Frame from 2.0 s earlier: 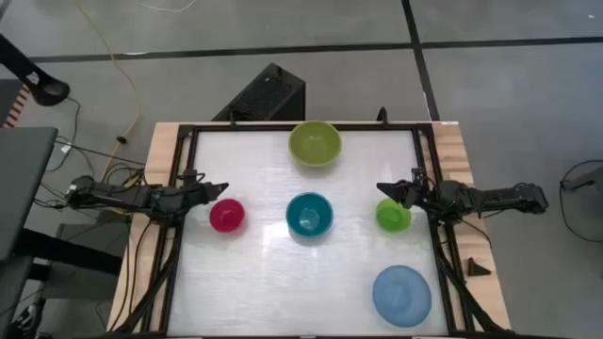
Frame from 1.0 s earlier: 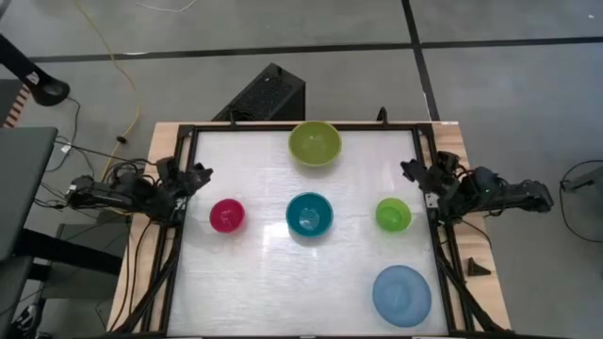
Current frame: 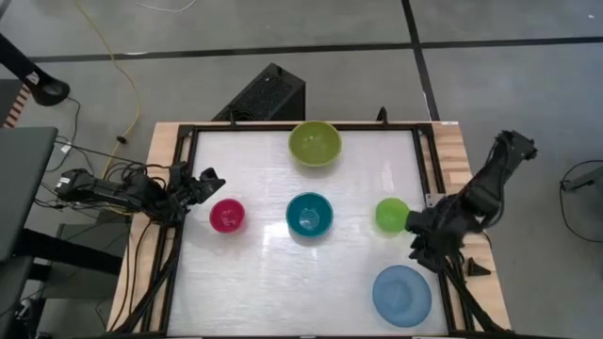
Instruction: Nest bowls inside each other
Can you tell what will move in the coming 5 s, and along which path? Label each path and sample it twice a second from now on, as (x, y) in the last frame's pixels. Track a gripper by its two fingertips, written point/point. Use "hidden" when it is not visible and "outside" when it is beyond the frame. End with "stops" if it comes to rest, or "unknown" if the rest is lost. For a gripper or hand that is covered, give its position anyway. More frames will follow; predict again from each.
translucent light blue bowl: (401, 296) (401, 296) (398, 298) (368, 267) (331, 200) (317, 160) (315, 144) stops
robot's left gripper: (223, 180)/(223, 180) (223, 179)/(223, 179) (223, 179)/(223, 179) (224, 178)/(224, 178) (224, 177)/(224, 177) (224, 177)/(224, 177) (224, 177)/(224, 177) (224, 177)/(224, 177) (237, 196)/(237, 196) stops
robot's right gripper: (411, 259)/(412, 249) (413, 275)/(417, 265) (408, 281)/(410, 277) (372, 261)/(372, 261) (336, 176)/(336, 176) (318, 133)/(318, 133) (326, 127)/(327, 127) (326, 131)/(333, 127) (320, 133)/(330, 124) (320, 191)/(329, 179) (322, 211)/(333, 205)

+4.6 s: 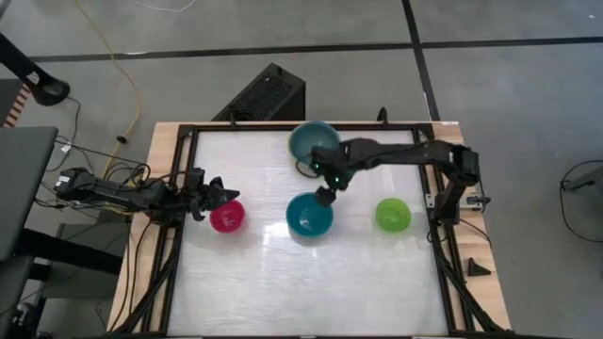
teal bowl: (309, 215) (309, 215) (297, 217) (307, 182) (316, 148) (316, 140) stops
small lime green bowl: (393, 215) (393, 215) (393, 215) (393, 215) (393, 215) (393, 215) (393, 215) (393, 215) (393, 216) (382, 218) (330, 200)
robot's right gripper: (323, 199)/(333, 188) (323, 214)/(334, 208) (305, 204)/(306, 204) (317, 137)/(317, 137) (338, 127)/(339, 127) (330, 134)/(331, 134) (334, 130)/(343, 125) (376, 178)/(382, 169) (399, 209)/(404, 200) (391, 213)/(392, 212) (341, 192)/(341, 192)

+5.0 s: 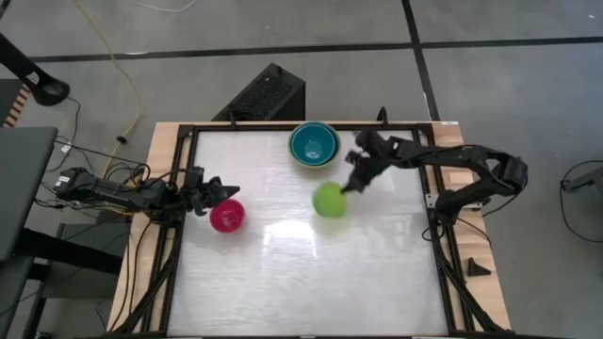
large olive green bowl: (314, 145) (314, 145) (314, 145) (314, 145) (313, 151) (308, 181) (305, 202) stops
translucent light blue bowl: (314, 143) (314, 143) (314, 143) (314, 143) (313, 150) (308, 180) (305, 200) stops
teal bowl: (314, 144) (314, 144) (314, 144) (314, 144) (313, 150) (308, 180) (305, 201) stops
small lime green bowl: (330, 200) (307, 144) (314, 142) (315, 145) (314, 151) (308, 181) (305, 202) (305, 208) stops
small pink bowl: (227, 216) (227, 216) (227, 216) (227, 216) (227, 216) (227, 216) (227, 216) (229, 215) (231, 213) (238, 212) (274, 205)
robot's left gripper: (238, 187)/(238, 187) (238, 185)/(238, 185) (238, 186)/(238, 186) (238, 187)/(238, 187) (238, 191)/(238, 191) (238, 193)/(238, 193) (242, 225)/(242, 225) (240, 236)/(241, 237) (237, 223)/(241, 233) (236, 228)/(241, 235) (287, 214)/(287, 215)
robot's right gripper: (341, 192)/(341, 192) (319, 140)/(319, 140) (324, 131)/(326, 130) (309, 143)/(313, 139) (308, 166)/(309, 165) (307, 195)/(307, 195) (305, 222)/(305, 222) (314, 173)/(316, 170) (370, 145)/(372, 142) (375, 157)/(377, 153) (386, 160)/(388, 157)

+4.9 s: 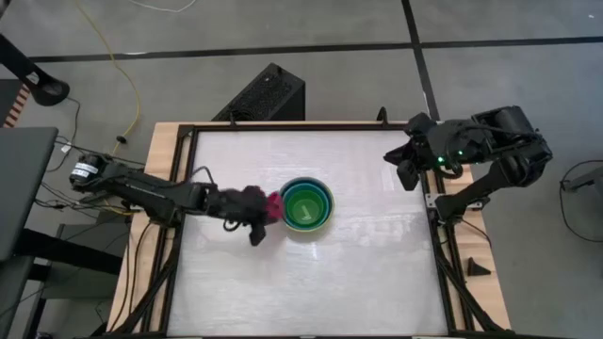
large olive green bowl: (305, 204) (305, 204) (305, 204) (304, 202) (298, 190) stops
translucent light blue bowl: (305, 203) (305, 203) (305, 203) (304, 202) (298, 189) stops
teal bowl: (305, 205) (305, 205) (305, 205) (304, 202) (298, 189) stops
small lime green bowl: (305, 208) (305, 208) (305, 207) (304, 201) (298, 188) stops
small pink bowl: (268, 207) (301, 198) (306, 202) (303, 198) (298, 186) stops
robot's left gripper: (279, 219)/(279, 219) (312, 211)/(312, 211) (316, 216)/(316, 219) (311, 191)/(314, 201) (311, 192)/(311, 192) (311, 184)/(311, 184) (316, 188)/(316, 188) (314, 177)/(314, 177) (301, 159)/(301, 159) (298, 157)/(298, 157) (273, 150)/(273, 150)
robot's right gripper: (384, 159)/(387, 156) (389, 169)/(391, 165) (397, 172)/(399, 169) (398, 179)/(399, 176) (402, 188)/(404, 185) (402, 190)/(404, 187) (402, 190)/(404, 187) (400, 196)/(402, 193) (399, 196)/(401, 193) (399, 194)/(401, 190) (400, 200)/(402, 197)

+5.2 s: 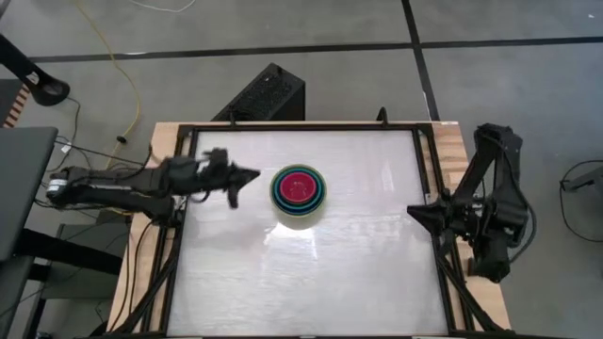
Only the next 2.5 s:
robot's left gripper: (260, 170)/(260, 170) (248, 196)/(248, 196) (246, 199)/(246, 199) (246, 195)/(246, 195) (246, 201)/(246, 201) (247, 201)/(247, 201)
robot's right gripper: (406, 209)/(406, 205) (398, 214)/(398, 211) (399, 219)/(399, 217) (397, 210)/(397, 207) (398, 214)/(398, 211) (384, 211)/(385, 208)

